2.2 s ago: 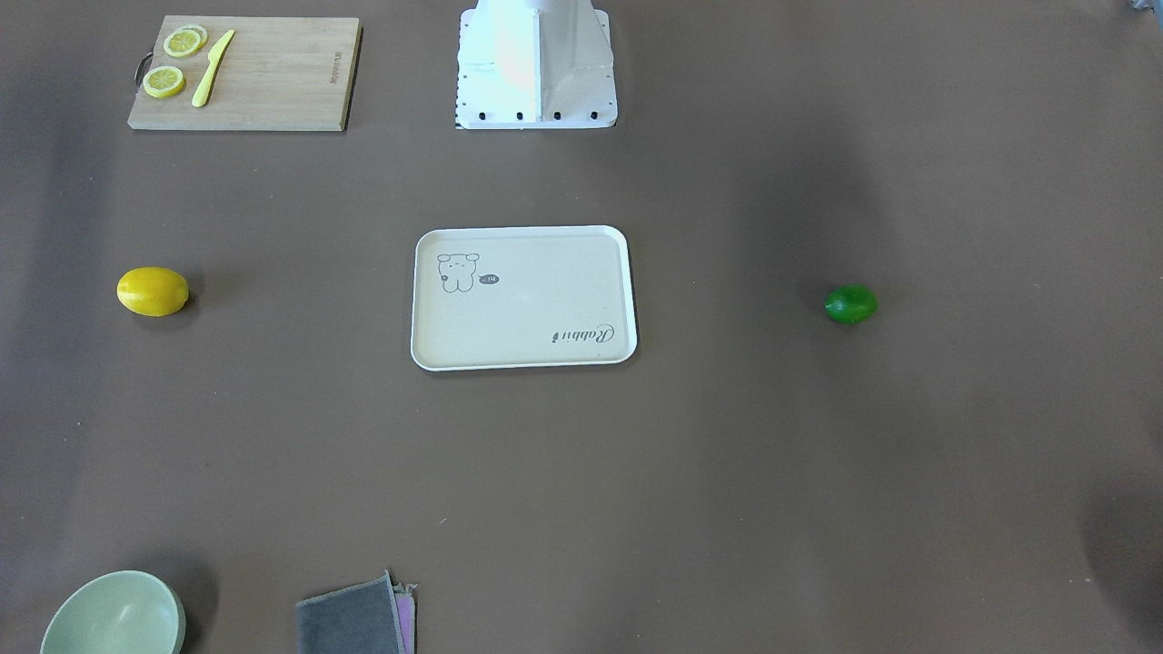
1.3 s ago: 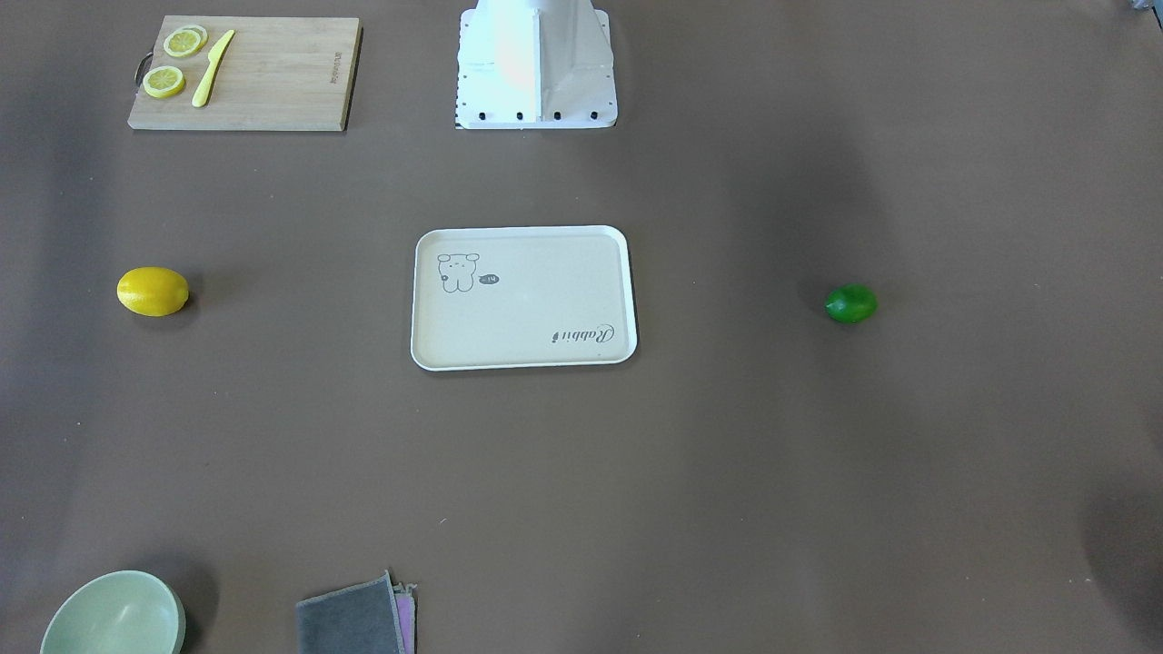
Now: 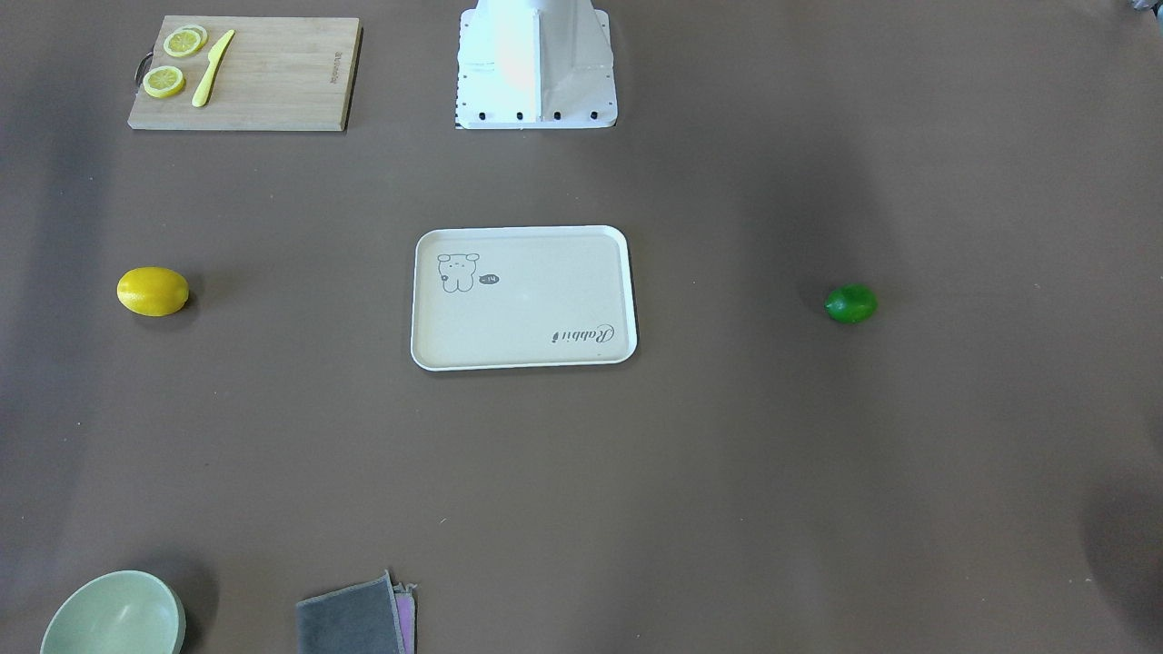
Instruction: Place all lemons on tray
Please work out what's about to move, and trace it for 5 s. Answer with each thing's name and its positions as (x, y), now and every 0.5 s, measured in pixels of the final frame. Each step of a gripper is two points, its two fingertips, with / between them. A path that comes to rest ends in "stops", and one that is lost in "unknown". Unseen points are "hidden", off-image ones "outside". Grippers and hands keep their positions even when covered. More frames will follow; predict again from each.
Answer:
green lime: (850, 305) (850, 305) (850, 305) (850, 305) (850, 305) (801, 304) (751, 302) (699, 298) (643, 288) (588, 279) (557, 275)
robot's left gripper: outside (1161, 301)/(1084, 261) (1013, 326)/(954, 281) (928, 323)/(881, 277) (888, 319)/(847, 274) (873, 319)/(841, 284) (831, 318)/(808, 295) (680, 298)/(655, 277) (603, 288)/(576, 269) (621, 301)/(572, 263) (778, 347)/(724, 303)
robot's right gripper: outside outside outside outside outside outside outside outside outside outside (28, 239)/outside

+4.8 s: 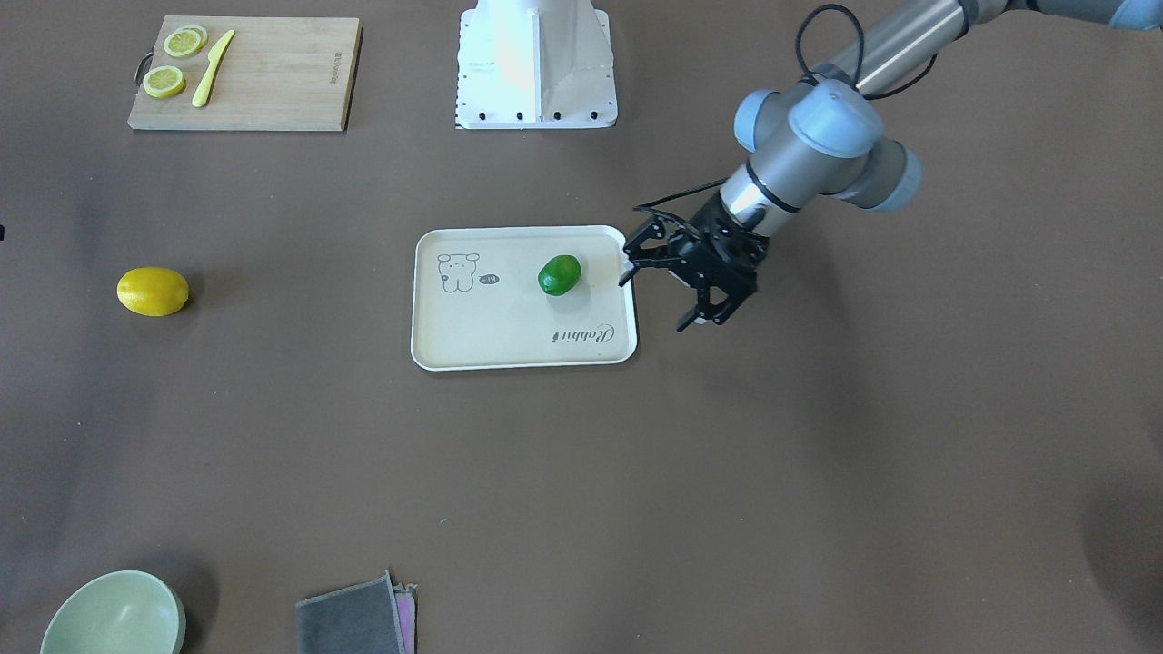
yellow lemon: (153, 291) (153, 291) (153, 291) (150, 293) (148, 295) (152, 296) (190, 294) (322, 284) (429, 277) (452, 283) (475, 289)
robot's left gripper: (677, 324)/(625, 284) (902, 369)/(843, 322) (1055, 394)/(990, 343) (1064, 395)/(998, 344) (1064, 395)/(998, 344) (1063, 394)/(998, 344) (1062, 394)/(996, 344) (1061, 395)/(996, 344) (1060, 395)/(996, 344) (1060, 394)/(996, 344) (1071, 388)/(1005, 340)
robot's right gripper: outside (62, 253)/outside (117, 258)/(48, 304) (156, 259)/(102, 306) (167, 276)/(115, 322) (174, 279)/(124, 323) (198, 289)/(151, 318) (324, 288)/(277, 306) (484, 274)/(438, 284) (514, 281)/(452, 293) (432, 311)/(366, 329)

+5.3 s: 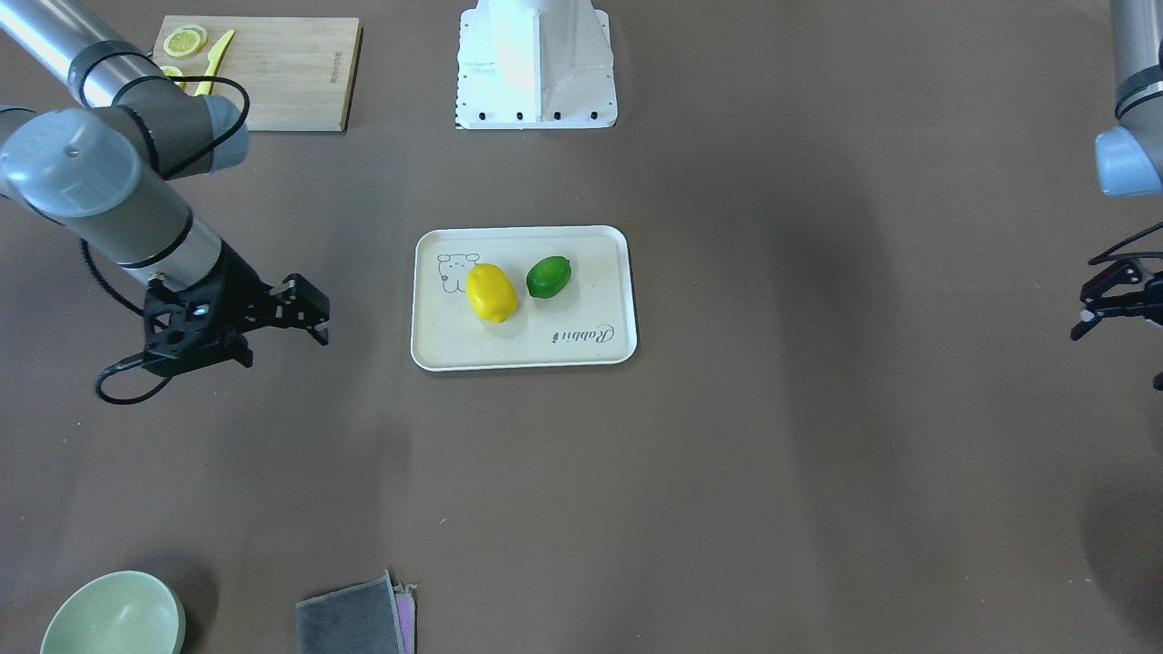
robot's left gripper: (1148, 382)/(1073, 337) outside outside outside outside outside outside outside stops
robot's right gripper: (326, 340)/(256, 361) (91, 343)/(10, 368) outside outside outside outside outside outside outside outside outside

